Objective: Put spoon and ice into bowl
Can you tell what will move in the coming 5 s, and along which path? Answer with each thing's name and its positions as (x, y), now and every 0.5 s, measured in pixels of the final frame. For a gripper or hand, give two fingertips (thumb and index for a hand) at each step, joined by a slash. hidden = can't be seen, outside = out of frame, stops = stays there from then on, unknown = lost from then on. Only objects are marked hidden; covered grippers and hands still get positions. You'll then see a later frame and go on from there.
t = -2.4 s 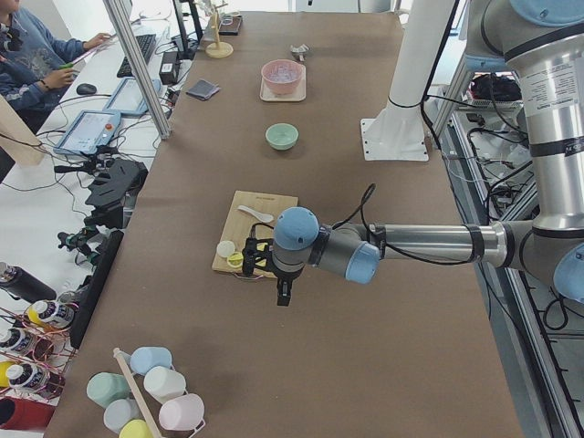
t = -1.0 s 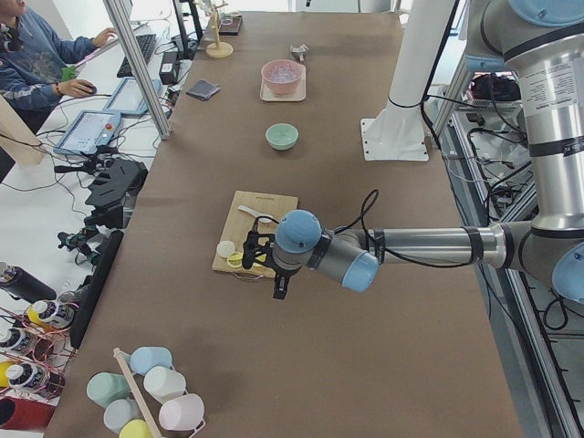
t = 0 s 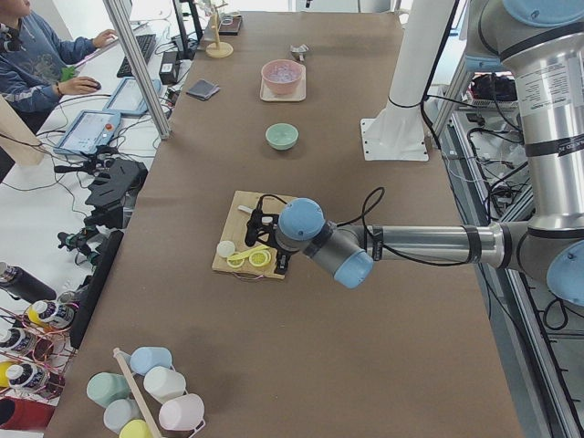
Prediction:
white spoon: (256, 214) (256, 214) (256, 214) (256, 214) (257, 210) (257, 205) (261, 189) (273, 143) (273, 137) stops
hand on the right: (109, 40)/(118, 36) (109, 40)/(118, 36) (109, 40)/(118, 36) (109, 40)/(118, 36) (121, 41)/(129, 37) (135, 41)/(142, 39) (144, 42)/(151, 40) stops
robot's left gripper: (279, 264)/(286, 234) (255, 231)/(267, 209) (246, 219)/(259, 201) (248, 213)/(259, 199) (251, 215)/(261, 204) (254, 212)/(257, 209) (252, 190)/(252, 189) (272, 141)/(272, 140) (277, 129)/(278, 127) (271, 134)/(278, 120) (269, 143)/(276, 124)
robot's right gripper: (307, 5)/outside (306, 5)/outside (299, 9)/(294, 2) (293, 18)/(287, 11) (293, 19)/(287, 12) (293, 19)/(287, 12) (293, 19)/(288, 12) (289, 20)/(283, 13) (287, 23)/(282, 17) (284, 34)/(280, 28) (279, 53)/(278, 47)

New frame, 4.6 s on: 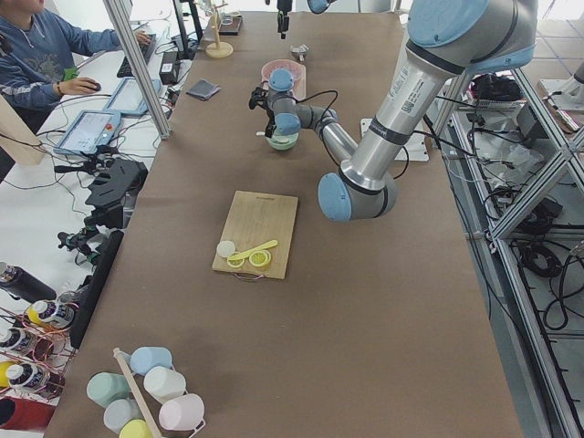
clear ice cube: hidden (281, 75) (281, 75) (281, 75) (281, 75) (281, 75) (281, 75) (281, 75) (281, 78) (281, 91) (282, 104)
hand on the left: (93, 92)/(99, 87) (93, 92)/(99, 86) (93, 91)/(99, 86) (93, 91)/(99, 86) (93, 91)/(99, 86) (93, 91)/(99, 86) (93, 91)/(99, 86) (92, 92)/(98, 86) (84, 85)/(89, 79) (58, 59)/(59, 51) (33, 33)/(28, 22)
hand on the right: (143, 42)/(151, 41) (143, 43)/(150, 41) (138, 45)/(144, 45) (130, 49)/(135, 52) (122, 54)/(126, 58) (120, 54)/(123, 60) (120, 54)/(123, 60) (120, 54)/(123, 59) (117, 54)/(121, 58) (108, 53)/(113, 55) (99, 52)/(106, 51)
robot's left gripper: (270, 135)/(278, 119) (270, 145)/(276, 126) (271, 152)/(276, 133) (270, 154)/(275, 135) (269, 155)/(274, 136) (269, 154)/(274, 135) (269, 155)/(274, 136) (269, 155)/(274, 136) (269, 156)/(274, 136) (267, 164)/(272, 145) (257, 185)/(266, 165)
robot's right gripper: (283, 36)/(280, 30) (279, 56)/(278, 49) (284, 66)/(282, 60) (287, 72)/(284, 66) (287, 76)/(283, 71) (286, 78)/(281, 72) (283, 79)/(279, 74) (281, 77)/(280, 74) (280, 73)/(279, 71) (276, 71)/(275, 69) (278, 93)/(278, 91)

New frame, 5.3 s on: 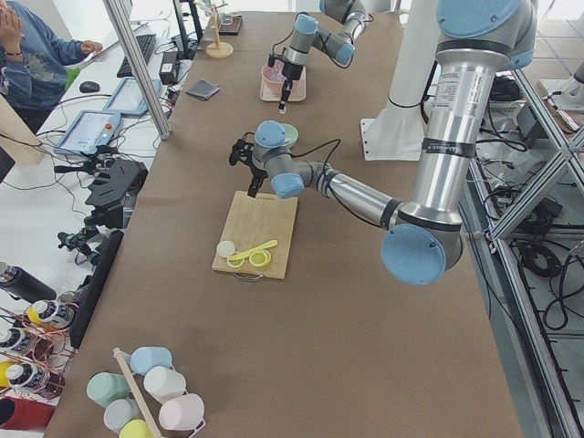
clear ice cube: (282, 111) (283, 125) (284, 140) stops
hand on the left: (18, 18)/(11, 6) (21, 22)/(13, 10) (25, 26)/(16, 13) (33, 59)/(30, 51) (42, 92)/(44, 89) (46, 112)/(52, 112) (45, 113)/(51, 115) (47, 111)/(52, 114) (62, 88)/(68, 91) (70, 76)/(77, 78) (70, 76)/(77, 78)
robot's left gripper: (253, 194)/(263, 173) (253, 198)/(262, 177) (252, 199)/(261, 179) (238, 220)/(248, 197) (240, 253)/(253, 227) (264, 289)/(273, 260) (270, 304)/(276, 273) stops
robot's right gripper: (280, 107)/(280, 105) (279, 120)/(279, 118) (284, 105)/(285, 96) (276, 63)/(274, 53) (275, 25)/(272, 15) (279, 9)/(275, 1) (281, 4)/outside (284, 3)/outside stops

